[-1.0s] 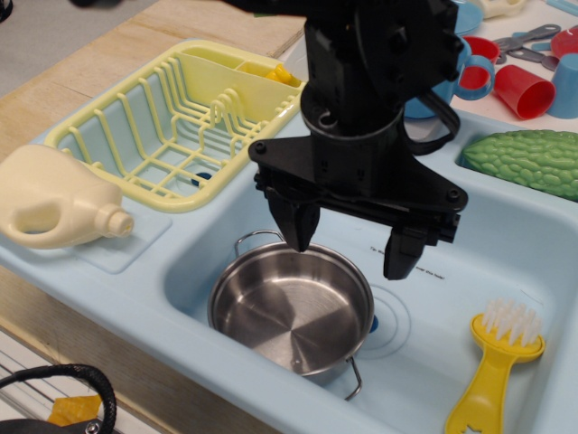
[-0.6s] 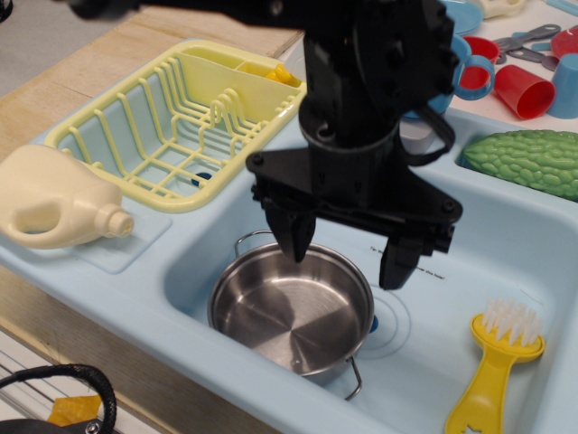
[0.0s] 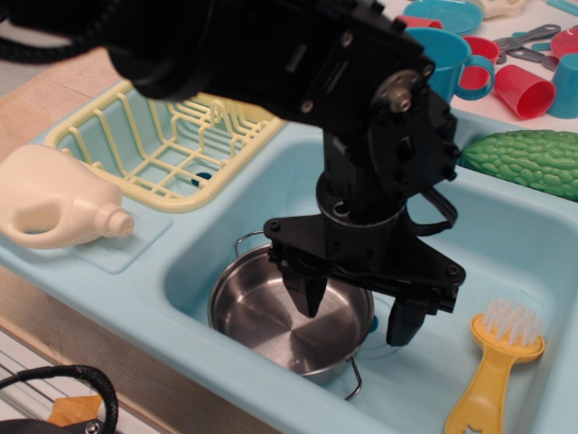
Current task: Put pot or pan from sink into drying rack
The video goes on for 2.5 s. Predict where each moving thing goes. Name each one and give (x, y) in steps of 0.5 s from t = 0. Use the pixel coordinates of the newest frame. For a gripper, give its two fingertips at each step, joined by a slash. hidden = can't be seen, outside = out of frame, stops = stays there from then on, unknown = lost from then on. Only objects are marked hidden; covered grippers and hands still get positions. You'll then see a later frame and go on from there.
steel pot: (292, 313) (291, 305) (295, 268) (289, 221) (239, 134) (187, 87)
black robot gripper: (310, 316)/(396, 344) (332, 325)/(379, 341) (350, 293)/(380, 304) (353, 249)/(369, 257) (297, 160)/(312, 170) (236, 107)/(250, 117)

